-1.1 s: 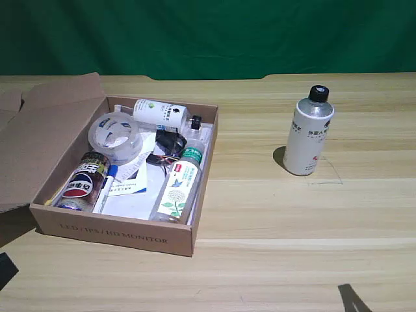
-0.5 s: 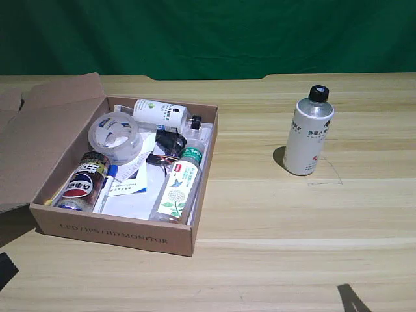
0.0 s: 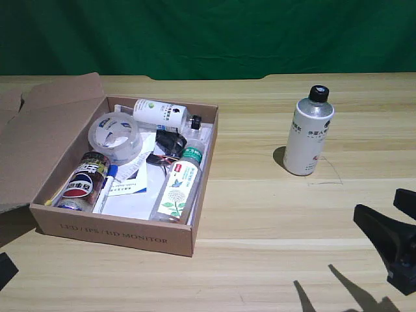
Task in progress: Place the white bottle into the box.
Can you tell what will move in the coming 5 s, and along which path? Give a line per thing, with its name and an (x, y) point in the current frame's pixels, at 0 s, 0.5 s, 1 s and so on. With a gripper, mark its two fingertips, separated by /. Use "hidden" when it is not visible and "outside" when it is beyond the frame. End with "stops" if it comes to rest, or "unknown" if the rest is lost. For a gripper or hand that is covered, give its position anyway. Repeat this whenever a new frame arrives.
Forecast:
white bottle with black cap: (308, 133) (308, 133) (308, 133) (308, 133) (308, 133) (308, 132) (306, 129) (304, 124) (304, 123) (213, 151) (125, 179)
gripper: (367, 212)/(399, 198) (353, 162)/(393, 145) (354, 154)/(389, 149) (324, 134)/(354, 132) (307, 127)/(337, 128) (305, 114)/(335, 114) (298, 124)/(326, 125) (296, 130)/(320, 130) (293, 131)/(316, 129) (190, 125)/(209, 114) (152, 127)/(153, 126)

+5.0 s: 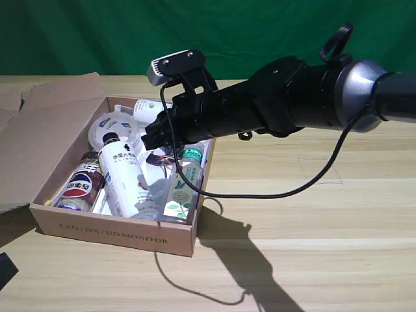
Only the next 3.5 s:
gripper: (151, 129)/(152, 129) (151, 112)/(180, 101) (269, 48)/(294, 45) (398, 58)/(398, 58) outside outside outside outside

